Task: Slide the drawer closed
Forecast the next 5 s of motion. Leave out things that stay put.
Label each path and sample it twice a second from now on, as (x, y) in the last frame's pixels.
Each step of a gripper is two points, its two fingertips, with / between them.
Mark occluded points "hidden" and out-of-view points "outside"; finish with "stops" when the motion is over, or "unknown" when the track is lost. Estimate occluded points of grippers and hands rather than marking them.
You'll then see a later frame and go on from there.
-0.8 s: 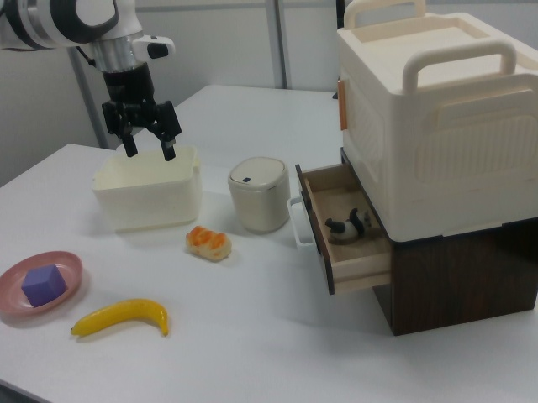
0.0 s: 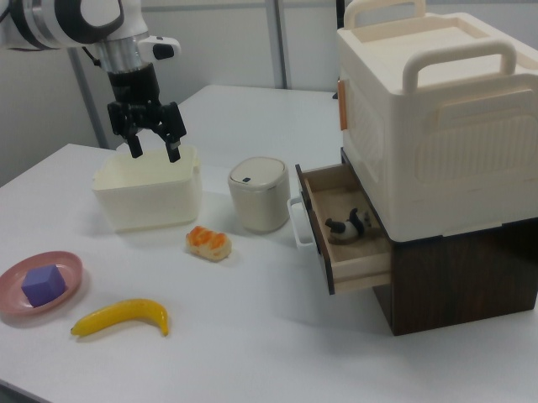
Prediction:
wooden drawer with white handle: (346, 225) (346, 225) (346, 225) (346, 225) (349, 225) (367, 222) (384, 219) (399, 216) (404, 216) stops
gripper: (174, 160)/(139, 156) (173, 161)/(140, 157) (159, 165)/(150, 165) (168, 172)/(168, 172) (205, 199)/(205, 199) (259, 231)/(259, 231) (309, 247)/(309, 247) (355, 246)/(355, 246) (356, 245)/(356, 245) (276, 214)/(276, 214) (193, 175)/(189, 174)

